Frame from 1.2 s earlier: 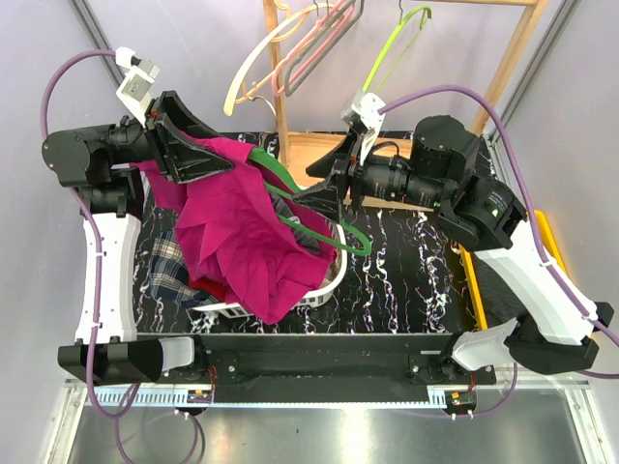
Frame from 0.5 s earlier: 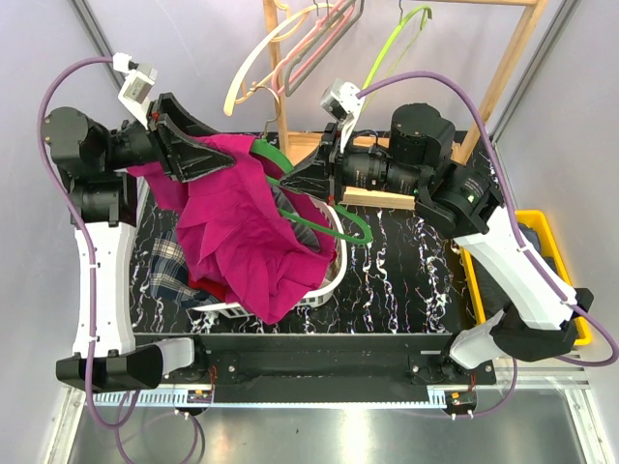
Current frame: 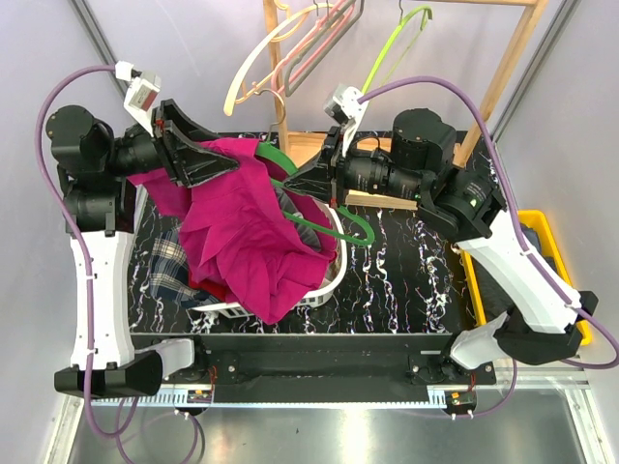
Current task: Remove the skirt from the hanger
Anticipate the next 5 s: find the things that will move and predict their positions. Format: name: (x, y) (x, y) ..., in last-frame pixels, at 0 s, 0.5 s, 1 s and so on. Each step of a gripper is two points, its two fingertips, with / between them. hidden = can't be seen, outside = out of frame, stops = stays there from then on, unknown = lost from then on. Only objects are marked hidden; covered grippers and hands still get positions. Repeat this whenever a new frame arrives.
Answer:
magenta skirt: (244, 224) (251, 220) (260, 220) (258, 220) (301, 203) (319, 195) (289, 206) (275, 206) (266, 207) (245, 238) (258, 247)
dark green hanger: (282, 182) (310, 180) (325, 176) (324, 177) (379, 164) (386, 160) (342, 168) (349, 174) (391, 177) (485, 163) (452, 137)
robot's left gripper: (235, 147)/(238, 160) (219, 140)/(234, 174) (213, 159)/(214, 162) (207, 167)/(208, 168) (169, 152)/(186, 175) (211, 164)/(225, 193) (206, 143)/(222, 167) (239, 161)/(239, 161) (159, 138)/(159, 138) (167, 152)/(168, 154) (224, 182)/(224, 197)
robot's right gripper: (286, 178)/(286, 178) (318, 171)/(318, 171) (335, 167)/(335, 167) (343, 162)/(343, 162) (401, 162)/(401, 162) (393, 150)/(393, 150) (355, 158)/(355, 158) (346, 169)/(346, 169) (408, 176)/(408, 176) (514, 160)/(514, 160) (456, 117)/(456, 117)

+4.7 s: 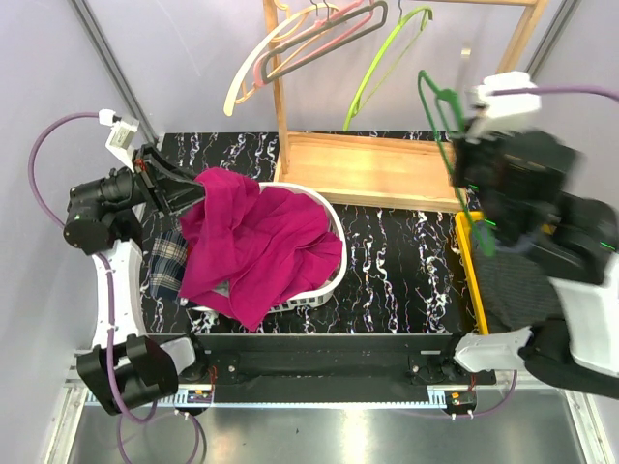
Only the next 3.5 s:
dark green hanger: (455, 155) (450, 120) (446, 86) (445, 72) (444, 60) (447, 60) (452, 66) (456, 70)
robot's left gripper: (214, 181)/(214, 187) (206, 156)/(210, 175) outside/(154, 7) (147, 97)/(188, 107) (152, 111)/(192, 121) (158, 122)/(196, 129) (160, 129)/(199, 135) (170, 163)/(210, 169)
robot's right gripper: (462, 137)/(462, 137) (483, 94)/(483, 94) (454, 72)/(454, 72) (471, 60)/(471, 60) (456, 48)/(456, 48) (449, 63)/(449, 63) (426, 102)/(460, 110) (435, 168)/(473, 168)

